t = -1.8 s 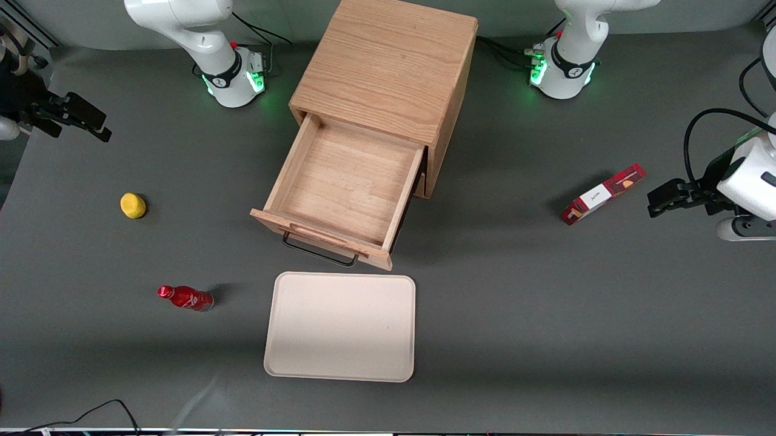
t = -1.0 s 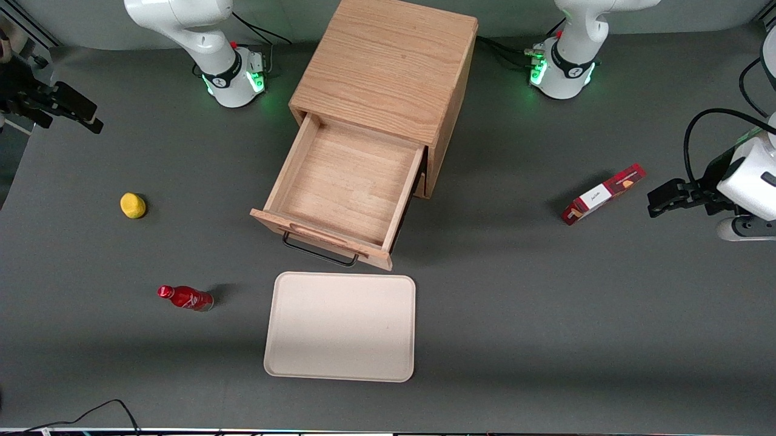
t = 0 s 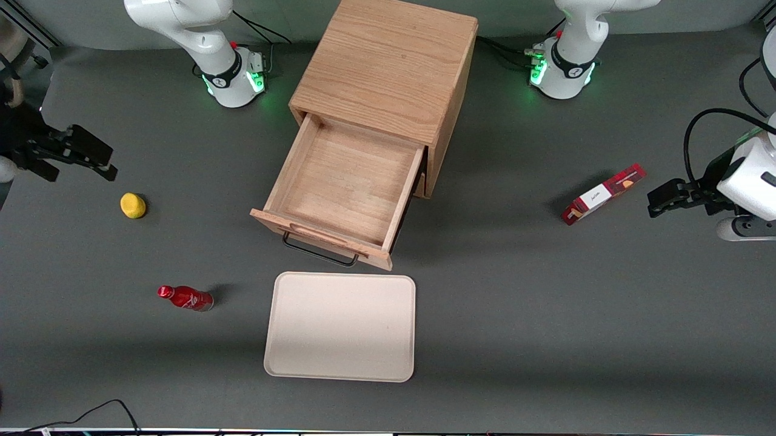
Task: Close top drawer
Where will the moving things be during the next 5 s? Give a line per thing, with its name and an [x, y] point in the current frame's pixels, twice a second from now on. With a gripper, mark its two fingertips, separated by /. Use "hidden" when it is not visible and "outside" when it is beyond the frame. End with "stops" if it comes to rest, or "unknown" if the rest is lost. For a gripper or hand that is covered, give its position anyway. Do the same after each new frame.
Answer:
wooden top drawer: [346, 189] [346, 189] [346, 189] [346, 189] [346, 189] [346, 189] [346, 189] [346, 189] [347, 186] [348, 184] [352, 173]
gripper: [61, 178]/[114, 177] [127, 201]/[177, 188] [190, 237]/[230, 203] [237, 265]/[262, 225] [258, 277]/[279, 240] [274, 284]/[293, 249] [288, 281]/[306, 246] [294, 278]/[312, 243] [298, 278]/[315, 244] [301, 276]/[318, 243] [312, 268]/[327, 233]

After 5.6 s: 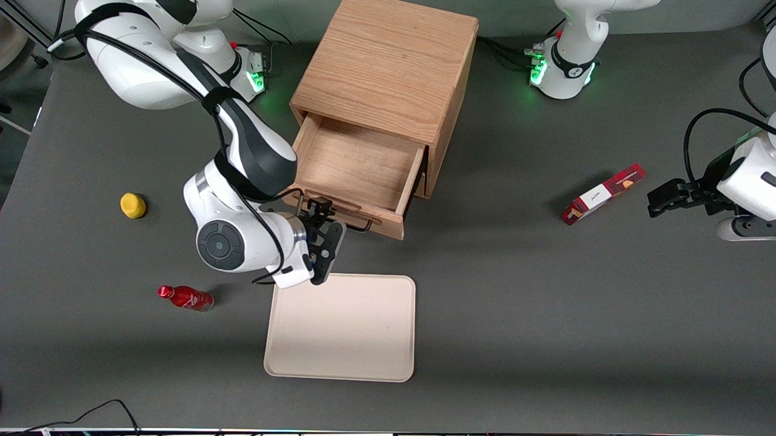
wooden top drawer: [358, 160] [363, 148] [367, 140] [372, 125] [377, 113] [381, 105] stops
gripper: [317, 249]/[331, 213] [326, 236]/[338, 200] [333, 226]/[344, 191] [343, 213]/[353, 177] [353, 200]/[360, 163] [364, 187]/[371, 151] [364, 186]/[371, 149] [357, 181]/[365, 144] [359, 170]/[366, 132] [343, 161]/[359, 119] [216, 128]/[264, 111]

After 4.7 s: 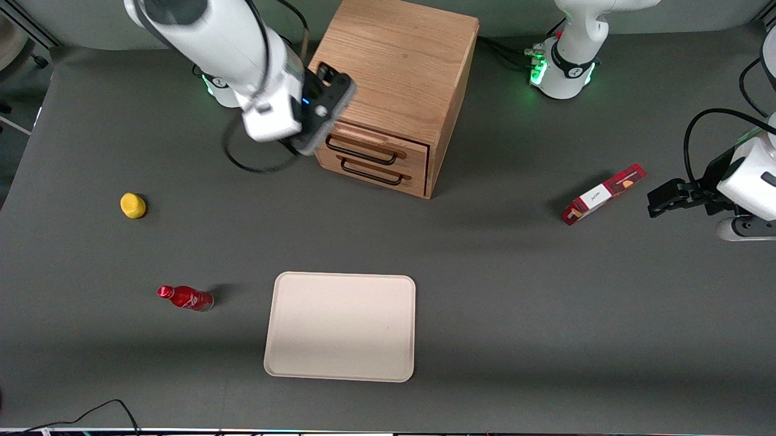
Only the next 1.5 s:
gripper: [310, 142]/[339, 104] [135, 136]/[190, 132] [48, 139]/[101, 143] [88, 177]/[131, 182]

